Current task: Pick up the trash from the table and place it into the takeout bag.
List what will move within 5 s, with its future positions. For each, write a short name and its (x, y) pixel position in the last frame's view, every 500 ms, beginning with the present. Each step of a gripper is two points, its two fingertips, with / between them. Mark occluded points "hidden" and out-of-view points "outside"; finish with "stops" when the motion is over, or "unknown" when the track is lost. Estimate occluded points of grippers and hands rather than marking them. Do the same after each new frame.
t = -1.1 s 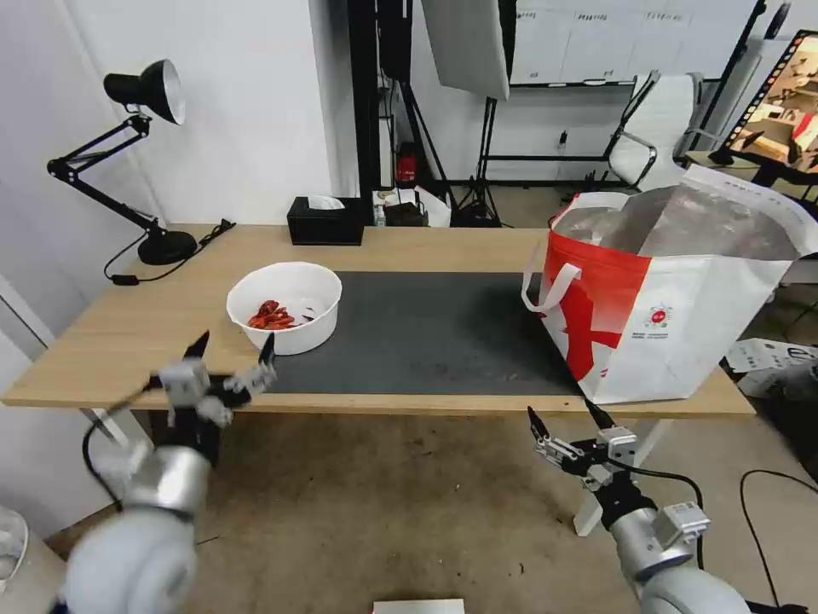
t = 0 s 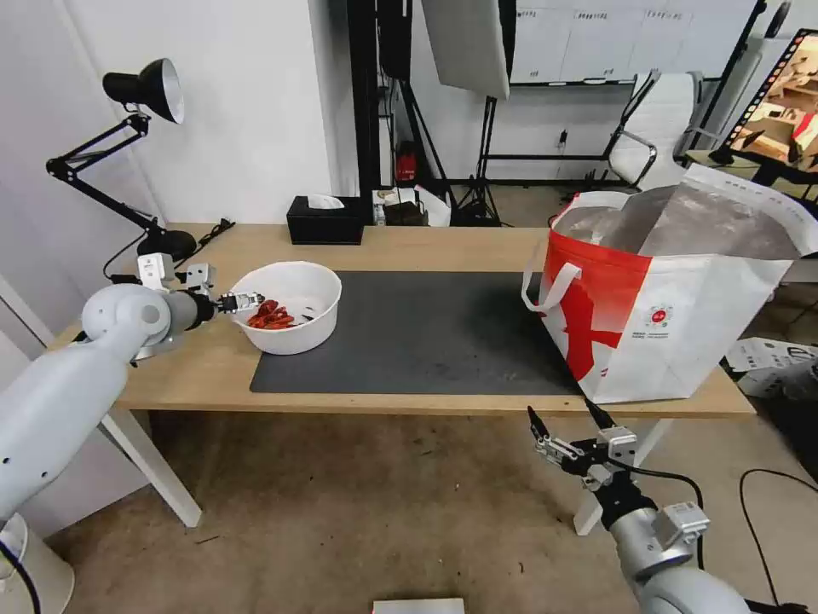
white bowl with red scraps: (285, 307) (285, 307) (291, 307) (304, 252) (421, 199) (538, 145) (609, 162) (645, 192) (650, 217) (638, 256) (625, 282)
robot's left gripper: (219, 303)/(263, 295) (230, 302)/(259, 296) (244, 300)/(248, 299) (258, 220)/(259, 220) (342, 169)/(342, 169) (478, 96)/(478, 96) (576, 121)/(576, 121) (585, 158)/(585, 158) (600, 172)/(600, 172) (602, 216)/(602, 216) (602, 229)/(617, 235)

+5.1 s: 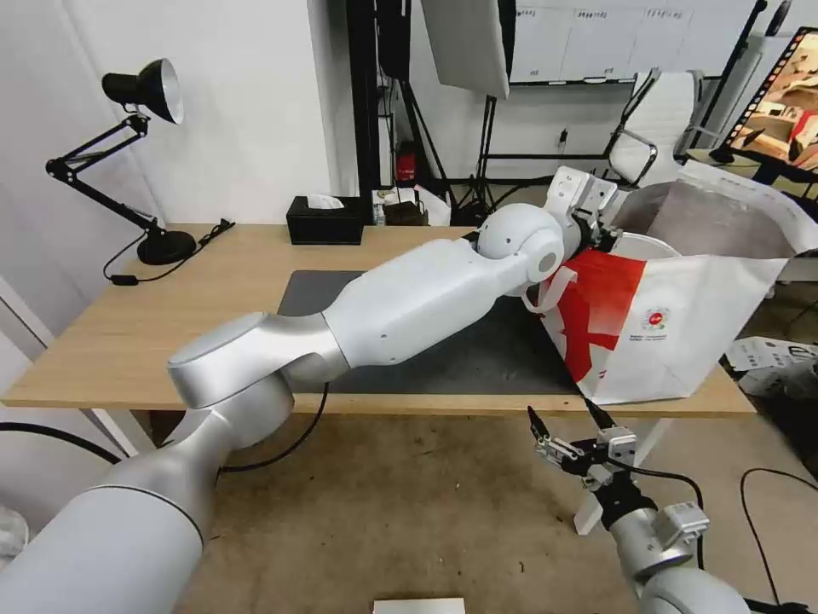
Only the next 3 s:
robot's left gripper: (600, 224)/(622, 232) (603, 162)/(665, 181) (462, 127)/(528, 146) (266, 241)/(331, 250) (205, 349)/(278, 351) (211, 397)/(283, 396) (221, 408)/(290, 406)

